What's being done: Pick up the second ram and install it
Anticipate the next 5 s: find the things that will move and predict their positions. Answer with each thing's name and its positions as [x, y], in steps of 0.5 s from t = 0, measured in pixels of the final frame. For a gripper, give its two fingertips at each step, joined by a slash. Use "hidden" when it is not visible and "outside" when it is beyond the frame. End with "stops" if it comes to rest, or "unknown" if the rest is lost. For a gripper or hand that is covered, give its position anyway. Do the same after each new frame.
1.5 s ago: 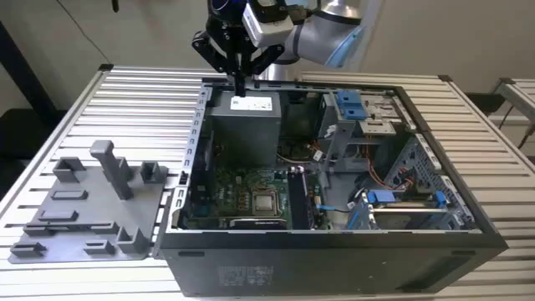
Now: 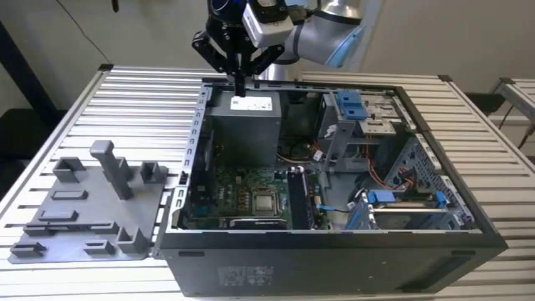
gripper: [240, 93]/[239, 93] [240, 93]/[239, 93] [240, 93]/[239, 93] [239, 93]/[238, 93] [236, 93]/[235, 93] [231, 93]/[231, 93] [227, 93]/[227, 93] [225, 93]/[225, 93] [222, 93]/[222, 93] [218, 93]/[218, 93] [214, 93]/[214, 93]

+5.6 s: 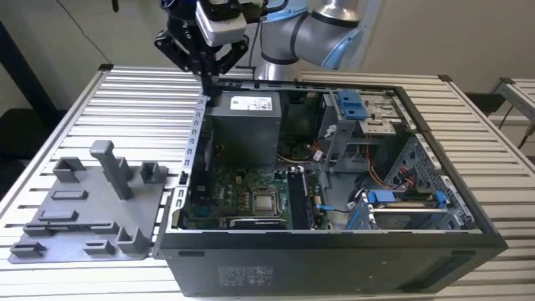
gripper: [209, 93]/[208, 93] [203, 93]/[203, 93] [198, 93]/[197, 93] [192, 93]/[192, 93] [186, 93]/[186, 93] [179, 93]/[179, 93] [173, 93]/[173, 93] [167, 93]/[167, 93] [161, 93]/[161, 93] [155, 93]/[155, 93] [150, 93]/[149, 93]

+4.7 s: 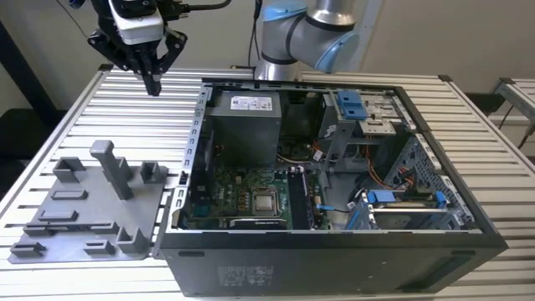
gripper: [153, 93]/[153, 93] [148, 93]/[147, 93] [142, 93]/[142, 93] [134, 93]/[134, 93] [126, 93]/[125, 93] [116, 93]/[116, 93] [106, 93]/[106, 93] [96, 93]/[96, 93] [87, 94]/[87, 94] [78, 94]/[78, 94] [69, 95]/[68, 95]

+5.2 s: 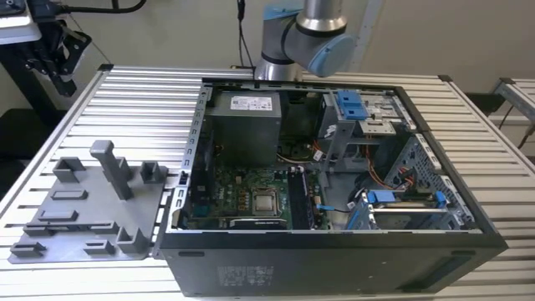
gripper: [65, 95]/[65, 95] [59, 96]/[58, 95] [58, 96]/[58, 96] [57, 97]/[57, 97] [56, 99]/[56, 99] [56, 100]/[55, 100] [54, 103]/[53, 103] [51, 107]/[50, 107] [48, 111]/[48, 111] [45, 115]/[45, 115] [41, 120]/[41, 120]

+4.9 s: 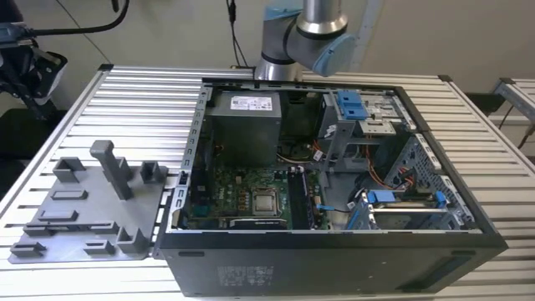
gripper: [42, 119]/[42, 119] [37, 125]/[36, 125] [30, 133]/[30, 133] [23, 141]/[22, 141] [18, 149]/[17, 149] [16, 153]/[15, 153] stops

